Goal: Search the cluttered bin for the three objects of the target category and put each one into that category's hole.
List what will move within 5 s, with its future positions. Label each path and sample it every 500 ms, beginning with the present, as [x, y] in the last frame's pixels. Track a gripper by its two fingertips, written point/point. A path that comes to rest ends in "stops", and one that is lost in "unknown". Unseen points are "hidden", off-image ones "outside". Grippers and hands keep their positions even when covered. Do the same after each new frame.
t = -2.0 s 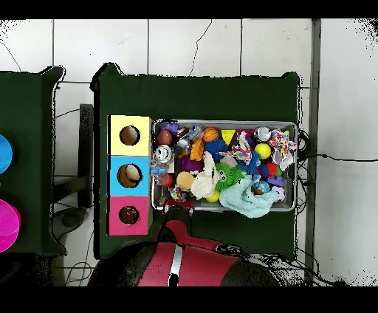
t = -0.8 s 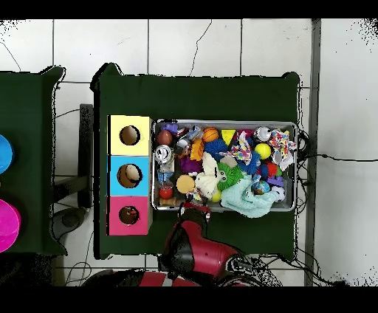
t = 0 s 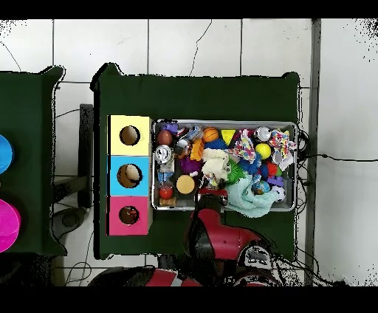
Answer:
crumpled polka-dot paper: [212, 181] [217, 175] [222, 179] [226, 190] [231, 194] stops
cream cloth: [215, 165] [217, 162] [219, 164] [213, 172] stops
gripper: [210, 182]/[221, 182] [218, 173]/[229, 174] [224, 174]/[236, 174] [239, 175]/[251, 175] [257, 175]/[270, 175] [259, 164]/[272, 164] [262, 156]/[275, 156] [273, 157]/[285, 157] [269, 155]/[281, 154] [264, 148]/[275, 147] [261, 146]/[272, 146]

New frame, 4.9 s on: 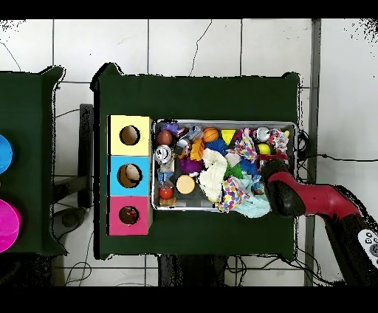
pale yellow crescent toy: [285, 135] [285, 135] hidden hidden hidden hidden hidden hidden hidden [263, 129] [254, 128]
yellow ball: [263, 151] [261, 151] [263, 151] [263, 151] [263, 151] [263, 151] [261, 150] [259, 149] [256, 149] [249, 147] hidden
crumpled polka-dot paper: [279, 142] [281, 144] [282, 146] [282, 146] [282, 146] [282, 146] [282, 144] [281, 140] [275, 136] [262, 133] [248, 132]
crumpled polka-dot paper: [245, 145] [241, 144] [237, 143] [236, 142] [236, 142] [236, 142] [236, 142] [235, 142] [234, 143] [228, 146] [223, 148]
soda can: [262, 134] [263, 134] [263, 134] [263, 134] [263, 134] [263, 134] [260, 134] [256, 133] [253, 133] [242, 131] [228, 131]
gripper: [261, 146]/[272, 146] [256, 146]/[267, 145] [245, 153]/[257, 151] [254, 157]/[265, 155] [278, 160]/[290, 159] [284, 163]/[296, 164] [273, 154]/[284, 154] [275, 146]/[285, 147] [265, 136]/[275, 136] [252, 133]/[262, 131] [242, 130]/[253, 129]

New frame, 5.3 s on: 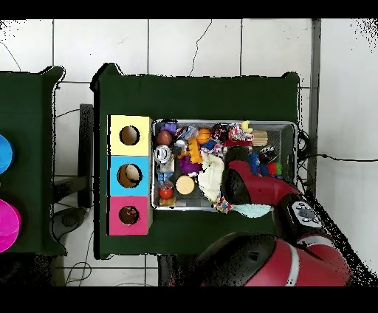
yellow ball: hidden hidden [242, 154] [246, 163] [250, 170] [254, 174] [254, 176] [250, 167] stops
blue spiky ball: [249, 163] [250, 162] [252, 162] [255, 163] [255, 164] [255, 163] [256, 158] [260, 154] stops
crumpled polka-dot paper: [229, 197] [226, 198] hidden hidden [217, 195] [217, 195] [217, 196] stops
gripper: [235, 130]/[245, 130] [229, 135]/[240, 135] [233, 142]/[243, 144] [244, 153]/[254, 157] [251, 164]/[261, 169] [255, 168]/[265, 174] [258, 172]/[268, 177] [274, 164]/[285, 167] [280, 150]/[292, 152] [274, 137]/[286, 139] [265, 136]/[276, 138]

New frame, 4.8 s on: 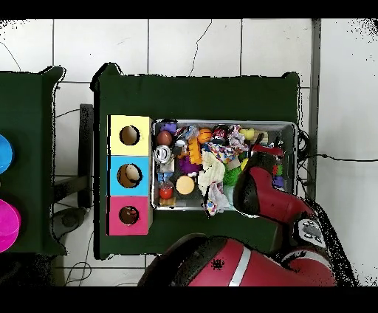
crumpled polka-dot paper: [237, 138] [236, 138] [235, 137] [233, 136] [231, 135] stops
gripper: [269, 135]/[281, 137] [260, 138]/[271, 140] [257, 137]/[268, 139] [255, 136]/[266, 138] [254, 132]/[265, 133] [255, 126]/[266, 128] [255, 127]/[266, 129] [255, 128]/[266, 131] [251, 130]/[262, 133] [249, 131]/[259, 134] [244, 131]/[253, 135]

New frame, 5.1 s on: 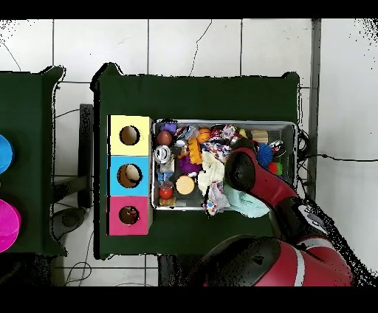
pale yellow crescent toy: [241, 134] [239, 134] [238, 135] [237, 135] [237, 136] [239, 137] [235, 136] [236, 134] [241, 139] [233, 148] [226, 161]
crumpled polka-dot paper: [217, 151] [216, 151] [216, 151] [214, 150] [213, 149] [213, 149] [213, 147] [213, 139] [220, 139] [229, 147] [234, 153]
gripper: [242, 130]/[252, 134] [240, 131]/[249, 136] [238, 132]/[247, 137] [237, 132]/[246, 138] [241, 135]/[241, 136] [242, 137]/[243, 138] [237, 137]/[238, 137] [238, 133]/[239, 133] [247, 137]/[248, 137] [235, 149]/[236, 149] [228, 161]/[229, 162]

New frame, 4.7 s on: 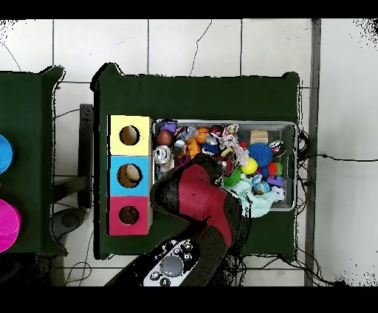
pale yellow crescent toy: [227, 152] [224, 167] [220, 173] [200, 167] [175, 170] [155, 182] [155, 199] [163, 216] [171, 229] [174, 233] [173, 229]
gripper: [231, 151]/[233, 151] [228, 166]/[229, 167] [224, 175]/[225, 175] [203, 164]/[204, 165] [182, 166]/[183, 167] [161, 180]/[162, 180] [153, 198]/[154, 199] [169, 215]/[170, 216] [177, 230]/[178, 231] [180, 232]/[180, 233] [178, 227]/[179, 228]

